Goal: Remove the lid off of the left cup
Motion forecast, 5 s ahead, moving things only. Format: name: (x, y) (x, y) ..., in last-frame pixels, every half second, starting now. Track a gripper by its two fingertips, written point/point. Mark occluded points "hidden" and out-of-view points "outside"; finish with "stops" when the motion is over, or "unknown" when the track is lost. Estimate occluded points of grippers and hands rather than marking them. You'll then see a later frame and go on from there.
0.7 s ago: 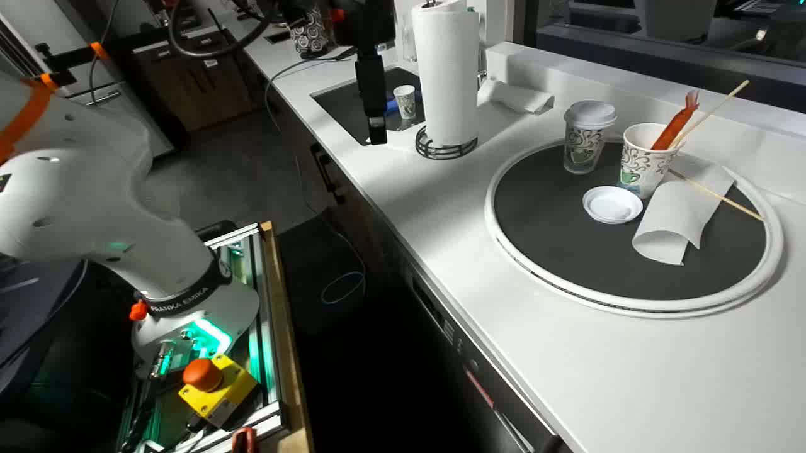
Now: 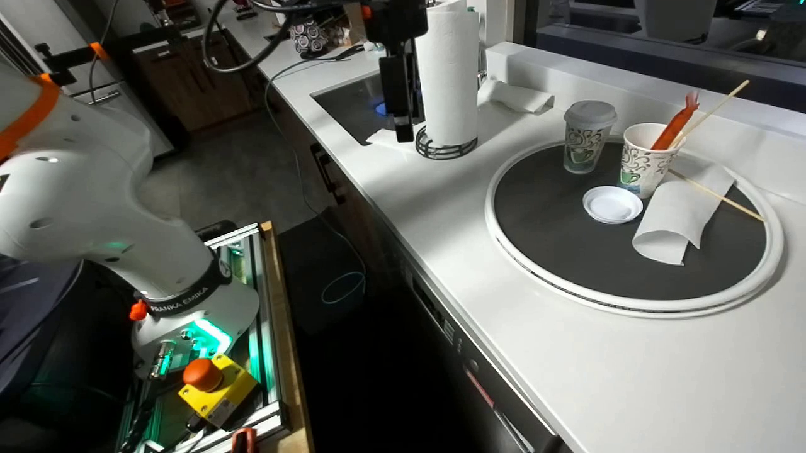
gripper: (407, 142)/(413, 120) (489, 131)/(504, 105) (498, 130)/(513, 104) (534, 114)/(532, 89) (626, 66)/(585, 56) (638, 52)/(591, 48) (633, 34)/(584, 38) (607, 50)/(560, 60) (590, 84)/(548, 82) (584, 95)/(543, 93) (583, 101)/(545, 100)

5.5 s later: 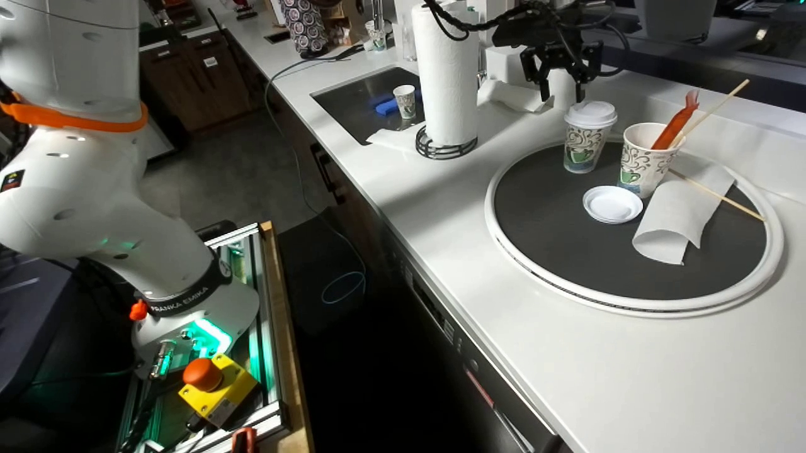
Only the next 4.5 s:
white plastic cup lid: (591, 115) (589, 114) (585, 110) (586, 102) (588, 95) (566, 123) (528, 188) (517, 203) (522, 197) (523, 216)
gripper: (581, 100)/(548, 100) (581, 104)/(547, 104) (572, 106)/(560, 106) (574, 103)/(570, 103) (579, 83)/(575, 83) (557, 109)/(553, 109) (522, 185)/(519, 184) (520, 192)/(519, 191) (525, 180)/(526, 178) (531, 161)/(536, 153)

